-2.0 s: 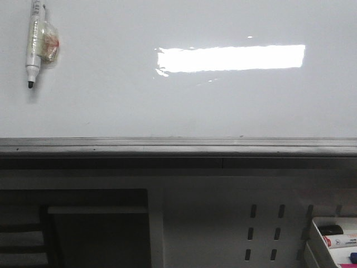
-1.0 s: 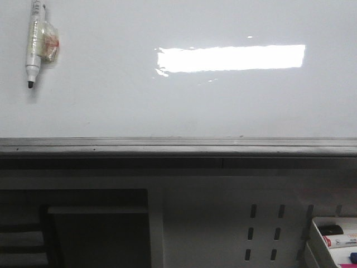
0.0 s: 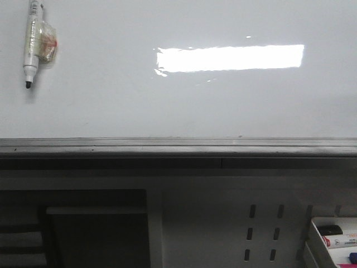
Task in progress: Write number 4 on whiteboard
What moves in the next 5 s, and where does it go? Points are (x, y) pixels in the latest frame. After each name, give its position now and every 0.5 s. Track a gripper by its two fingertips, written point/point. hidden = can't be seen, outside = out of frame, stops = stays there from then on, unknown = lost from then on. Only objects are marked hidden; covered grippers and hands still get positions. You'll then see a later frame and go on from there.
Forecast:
black marker with taped red magnet: (37, 39) (37, 38) (38, 38) (38, 38) (38, 38) (97, 39) (145, 41) (175, 45) (174, 45) (176, 44) (188, 40)
left gripper: outside outside (28, 27)/(25, 21) (37, 39)/(28, 29) (46, 50)/(32, 36) (100, 55)/(89, 41) (143, 63)/(133, 47) (168, 73)/(156, 56) (167, 73)/(155, 56) (170, 72)/(157, 55) (182, 65)/(169, 47)
right gripper: outside outside outside outside outside outside (295, 11)/(290, 1) (237, 18)/(229, 2) (220, 29)/(207, 4) (211, 34)/(194, 4) (218, 27)/(197, 3)

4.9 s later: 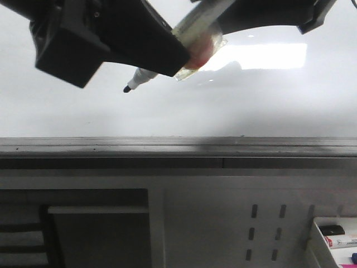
black marker with taped red magnet: (188, 40) (186, 39) (182, 33) (188, 11) (191, 4) (186, 24) (200, 24) (215, 11) (202, 21) (192, 19) (187, 18)
left gripper: (182, 66)/(169, 48) (181, 61)/(168, 45) (190, 58)/(173, 40) outside outside outside outside outside outside (158, 15)/(156, 4) (169, 23)/(163, 10)
right gripper: (218, 28)/(197, 2) (218, 22)/(199, 7) (216, 20)/(195, 8) outside outside outside (202, 21)/(186, 9) (228, 2)/(218, 0) (230, 3)/(213, 0) outside outside

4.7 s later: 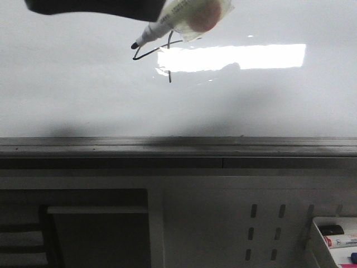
black marker with taped red magnet: (187, 16) (188, 20) (189, 25) (114, 14) (51, 18) (65, 25) (64, 25) (66, 30) stops
left gripper: (158, 15)/(156, 4) (175, 28)/(167, 14) (192, 40)/(178, 24) (127, 16)/(112, 7) (61, 20)/(45, 13) (74, 31)/(57, 22) (73, 30)/(56, 22) outside outside outside outside

